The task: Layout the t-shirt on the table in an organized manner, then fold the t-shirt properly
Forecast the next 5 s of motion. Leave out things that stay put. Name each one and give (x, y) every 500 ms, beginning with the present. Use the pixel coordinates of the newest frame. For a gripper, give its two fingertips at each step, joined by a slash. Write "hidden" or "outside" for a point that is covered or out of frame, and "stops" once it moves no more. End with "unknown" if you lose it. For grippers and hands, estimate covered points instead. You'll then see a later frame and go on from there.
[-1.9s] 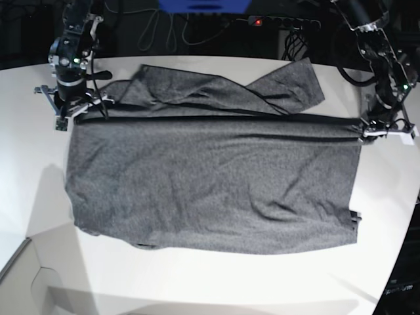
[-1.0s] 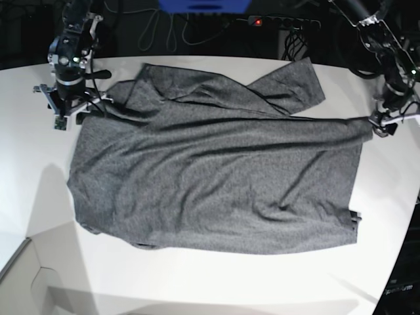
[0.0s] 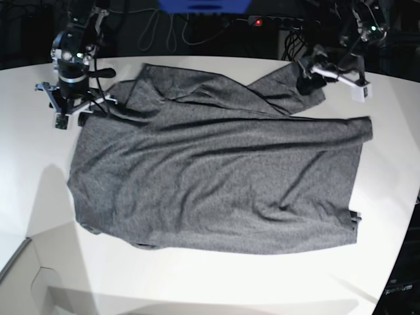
robot's left gripper: (324, 81)/(301, 90) (315, 94)/(315, 94) (353, 142)/(352, 142) (356, 128)/(355, 127) (359, 124)/(358, 123) (370, 100)/(369, 100) (368, 103)/(362, 101) (379, 102)/(366, 98) (382, 88)/(369, 87) (371, 93)/(363, 92) (366, 93)/(366, 93)
robot's right gripper: (82, 123)/(71, 120) (83, 120)/(71, 117) (85, 120)/(73, 117) (85, 120)/(73, 118) (85, 120)/(73, 118) (110, 110)/(98, 109) (158, 98)/(140, 101) (165, 88)/(139, 94) (177, 81)/(150, 89) (178, 87)/(150, 96) (171, 93)/(161, 96)

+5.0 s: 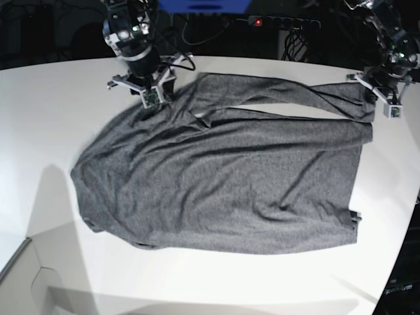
grey t-shirt: (223, 169) (222, 167) (222, 172) (221, 174) (220, 179) stops
robot's left gripper: (366, 93)/(366, 93) (377, 97)/(377, 97) (389, 107)/(388, 107) (390, 133)/(389, 133) (383, 139)/(382, 139) (362, 151)/(361, 151) (378, 156)/(356, 156) (384, 129)/(363, 133) (375, 137)/(354, 139) (358, 139)/(337, 140) (345, 140)/(343, 140)
robot's right gripper: (171, 93)/(161, 96) (154, 98)/(152, 99) (148, 101)/(146, 101) (146, 133)/(144, 134) (147, 148)/(145, 149) (147, 158)/(145, 158) (149, 158)/(143, 160) (156, 149)/(136, 156) (160, 144)/(140, 151) (166, 124)/(138, 134) (180, 116)/(153, 126)

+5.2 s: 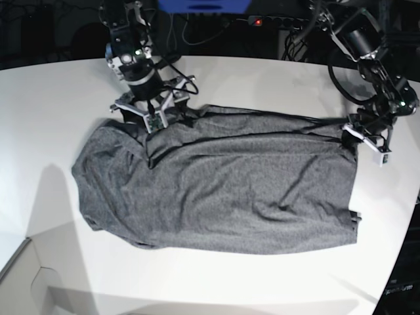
grey t-shirt: (217, 180) (215, 178) (214, 175) (220, 165) (226, 158) (232, 155) (235, 153) stops
robot's left gripper: (346, 140)/(344, 140) (346, 140)/(344, 141) (348, 140)/(346, 140) (353, 132)/(351, 132) (368, 121)/(367, 121) (373, 116)/(371, 116) (385, 114)/(369, 116) (404, 151)/(388, 155) (407, 152)/(390, 155) (417, 148)/(402, 153) outside/(413, 177)
robot's right gripper: (181, 116)/(154, 125) (153, 110)/(152, 110) (153, 92)/(152, 93) (165, 74)/(163, 74) (167, 58)/(165, 58) (167, 52)/(166, 53) (159, 83)/(158, 84) (145, 171)/(128, 176) (144, 241)/(125, 247) (153, 219)/(135, 224) (145, 217)/(144, 218)

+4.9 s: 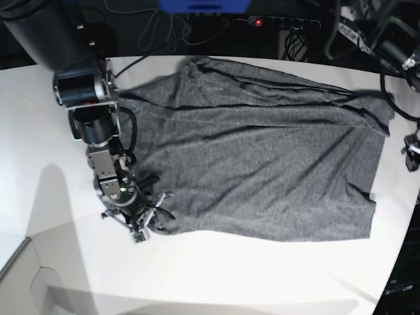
grey t-shirt: (236, 153) (236, 152) (236, 152) (236, 152) (236, 152) (237, 147) (240, 142) (242, 136) (243, 132) stops
robot's left gripper: outside/(409, 168) (415, 212)/(399, 218) (377, 235)/(362, 241) (384, 209)/(369, 216) (349, 175)/(333, 178) (366, 157)/(349, 159) (380, 134)/(364, 137) (394, 152)/(377, 155) (406, 198)/(391, 205) (385, 204)/(371, 211) (391, 191)/(376, 197)
robot's right gripper: (150, 217)/(149, 217) (134, 225)/(134, 225) (136, 217)/(135, 217) (137, 187)/(136, 187) (138, 173)/(137, 174) (138, 155)/(137, 155) (139, 125)/(139, 126) (139, 131)/(137, 132) (138, 139)/(137, 140) (129, 140)/(128, 141) (126, 141)/(125, 141)

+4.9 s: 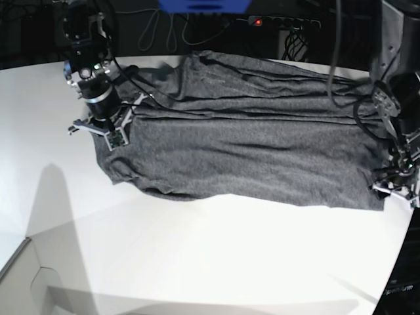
robot's left gripper: (393, 191)/(377, 198) (384, 191)/(372, 196) (379, 194)/(378, 194) (391, 211)/(390, 211) (388, 204)/(386, 205) (387, 190)/(385, 190) (388, 196)/(386, 196) (388, 196)/(387, 196) (389, 197)/(388, 197) (395, 205)/(393, 206) (392, 208)/(391, 209)
robot's right gripper: (126, 141)/(125, 141) (126, 141)/(125, 141) (126, 143)/(125, 144) (134, 172)/(119, 177) (140, 174)/(125, 179) (149, 186)/(129, 193) (176, 197)/(158, 206) (175, 194)/(163, 201) (155, 197)/(152, 198) (159, 198)/(147, 204) (164, 198)/(148, 205)

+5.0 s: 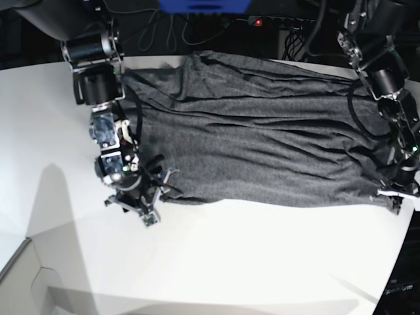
grey t-shirt: (250, 132) (249, 133) (248, 135) (247, 136) (243, 138) (230, 140) (215, 142) stops
robot's left gripper: (392, 207)/(391, 208) (395, 208)/(389, 212) (393, 213)/(393, 213) (389, 202)/(389, 202) (380, 168)/(380, 168) (385, 169)/(385, 169) (390, 189)/(389, 189) (358, 228)/(340, 237) (378, 218)/(358, 226) (371, 173)/(352, 181) (343, 182)/(323, 187)
robot's right gripper: (164, 197)/(148, 204) (162, 200)/(152, 205) (143, 210)/(142, 211) (107, 214)/(106, 214) (160, 182)/(158, 183) (122, 187)/(119, 188) (125, 202)/(123, 202) (136, 172)/(134, 173) (106, 161)/(103, 162) (113, 152)/(110, 153) (139, 192)/(125, 199)

